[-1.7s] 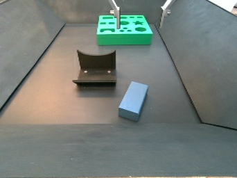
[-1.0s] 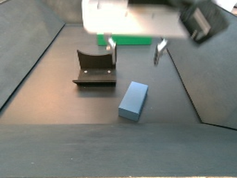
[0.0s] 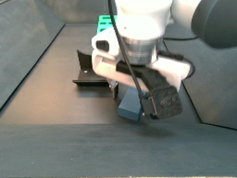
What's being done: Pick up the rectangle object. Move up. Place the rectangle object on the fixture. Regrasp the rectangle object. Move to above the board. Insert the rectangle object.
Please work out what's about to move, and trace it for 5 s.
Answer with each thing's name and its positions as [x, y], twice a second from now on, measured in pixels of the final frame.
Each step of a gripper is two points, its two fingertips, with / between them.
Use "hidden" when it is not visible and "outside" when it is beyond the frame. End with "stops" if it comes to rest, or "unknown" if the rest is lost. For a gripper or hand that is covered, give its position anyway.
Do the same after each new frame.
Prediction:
blue rectangular block: [134, 101] [131, 99] [128, 98] [127, 94] [128, 84] [129, 65] [127, 47] [120, 35] [109, 34] [98, 32] [96, 24]
gripper: [117, 96]/[145, 107] [123, 99]/[136, 104] [122, 98]/[135, 103] [122, 96]/[134, 100] [123, 84]/[136, 89] [123, 67]/[138, 72] [124, 44]/[142, 48] [112, 38]/[128, 40] [101, 37]/[115, 37] [93, 36]/[106, 37] [85, 21]/[99, 21]

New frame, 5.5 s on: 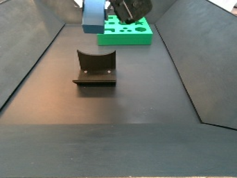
blue rectangular block: [94, 15] [95, 27] [96, 42] [96, 54] [96, 63] stops
gripper: [87, 16]/[102, 17] [88, 20]/[102, 21] [89, 44]/[102, 44] [89, 62]/[101, 61] [80, 53]/[107, 52] [76, 32]/[106, 32] [77, 8]/[107, 7] [77, 6]/[108, 4] [77, 7]/[108, 5] [77, 7]/[109, 5] [78, 6]/[111, 5]

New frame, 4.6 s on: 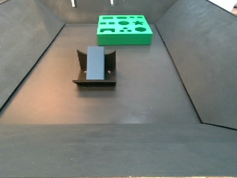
blue rectangular block: [96, 63] [96, 63] [96, 63] [96, 63] [96, 63] [96, 63] [96, 63] [96, 54] [94, 32] [94, 19] hidden
gripper: [77, 7]/[110, 5] [78, 6]/[111, 5] [77, 5]/[111, 3] [77, 5]/[111, 2] [82, 28]/[113, 25] [84, 47]/[112, 45] [84, 60]/[111, 58] [91, 53]/[103, 52] [89, 30]/[102, 29] [88, 6]/[102, 5] outside

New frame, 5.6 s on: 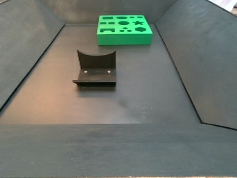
blue rectangular block: hidden hidden hidden hidden hidden [121, 0] [117, 1] [115, 3] [111, 6] [109, 7] [108, 7]
gripper: outside outside outside outside outside outside outside outside outside [102, 3]/[110, 4] [103, 3]/[111, 4]

